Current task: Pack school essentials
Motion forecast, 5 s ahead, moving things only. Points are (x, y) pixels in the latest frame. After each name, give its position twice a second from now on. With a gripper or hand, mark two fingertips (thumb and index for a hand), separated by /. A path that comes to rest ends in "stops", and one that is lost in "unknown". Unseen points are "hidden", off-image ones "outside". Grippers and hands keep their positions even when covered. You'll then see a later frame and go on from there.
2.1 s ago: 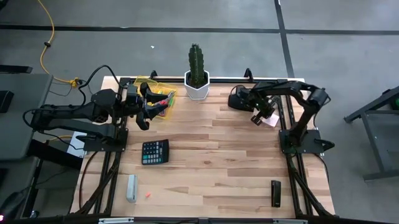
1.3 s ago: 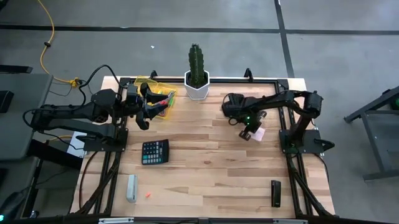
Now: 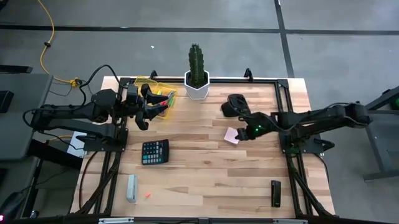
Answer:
pink sticky note pad: (232, 136) (232, 135) (232, 135) (232, 134) (233, 132) (219, 134) (206, 121) (206, 123) (205, 125) (206, 128) (191, 117)
robot's left gripper: (168, 98)/(168, 106) (168, 97)/(168, 104) (168, 97)/(168, 104) (168, 97)/(168, 104) (168, 97)/(168, 104) (168, 97)/(168, 105) (168, 97)/(168, 105) (177, 103)/(177, 111) (197, 114)/(197, 126) (206, 119)/(205, 133) (204, 128)/(204, 130)
robot's right gripper: (236, 138)/(236, 138) (234, 145)/(236, 137) (236, 146)/(235, 137) (237, 144)/(236, 138) (239, 142)/(239, 142) (225, 141)/(225, 141) (215, 127)/(215, 127) (215, 127)/(215, 127) (214, 129)/(214, 129) stops

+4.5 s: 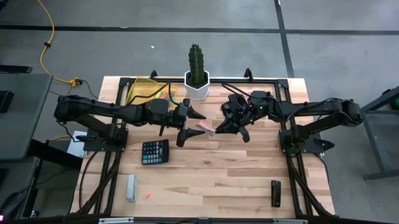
pink sticky note pad: (206, 128) (191, 117) (175, 105) (165, 102) (166, 102) (171, 91) hidden hidden hidden hidden (164, 96)
robot's left gripper: (206, 119)/(205, 133) (204, 128)/(204, 130) (183, 113)/(183, 113) (165, 104)/(165, 104) (166, 105)/(166, 105) (170, 95)/(170, 95) (159, 95)/(159, 95) (156, 91)/(156, 91) (158, 91)/(158, 91) (156, 90)/(160, 92) (168, 85)/(174, 89)
robot's right gripper: (216, 132)/(216, 132) (216, 132)/(216, 132) (222, 116)/(221, 110) (224, 108)/(225, 99) stops

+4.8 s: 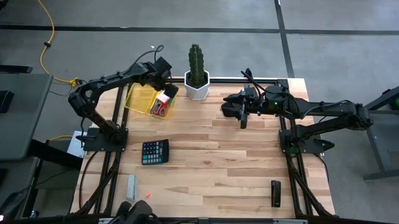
small orange eraser cap: (148, 195) (148, 195) (148, 195) (148, 195) (148, 195) hidden hidden hidden hidden (158, 184) (170, 161)
robot's left gripper: (163, 89)/(169, 92) (183, 86)/(186, 93) (189, 113)/(189, 121) (189, 115)/(189, 124) (189, 115)/(189, 124) (159, 170)/(160, 178) (150, 189)/(153, 198) (145, 189)/(148, 198) (147, 191)/(148, 195) (152, 192)/(152, 192) (177, 148)/(177, 148)
robot's right gripper: (222, 108)/(223, 100) (222, 108)/(223, 100) (222, 110)/(223, 101) (222, 113)/(222, 104) (222, 113)/(222, 104) (222, 114)/(222, 105) (223, 115)/(222, 107) stops

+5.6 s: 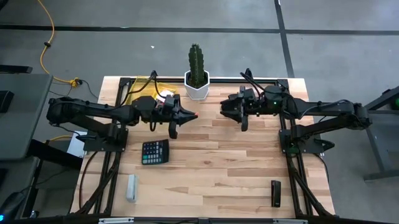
small orange eraser cap: (196, 114) (196, 116) (191, 101) hidden hidden hidden hidden (166, 106) stops
robot's left gripper: (198, 116)/(198, 116) (197, 118)/(197, 118) (193, 105)/(193, 105) (163, 105)/(163, 105) (163, 107)/(163, 107) (163, 104)/(167, 107) (175, 86)/(177, 91) (172, 100)/(171, 107) (169, 114)/(169, 114) (159, 123)/(159, 123) (157, 123)/(157, 123)
robot's right gripper: (221, 113)/(221, 104) (216, 116)/(215, 108) (216, 116)/(215, 107) (216, 116)/(215, 108) (216, 115)/(216, 107) (216, 115)/(216, 107) (216, 114)/(215, 106) (216, 113)/(215, 104) (217, 112)/(216, 104) (217, 111)/(216, 103) (226, 111)/(226, 111)

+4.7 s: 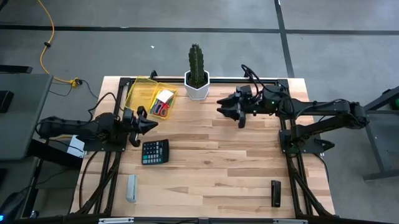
human hand: outside outside outside outside outside outside outside outside (31, 215)/(33, 203) (20, 219)/(26, 208) (18, 220)/(25, 210)
robot's right gripper: (217, 110)/(217, 103) (231, 112)/(231, 112) (243, 122)/(243, 122) (246, 130)/(246, 130) (245, 133)/(245, 133) (249, 129)/(249, 129) stops

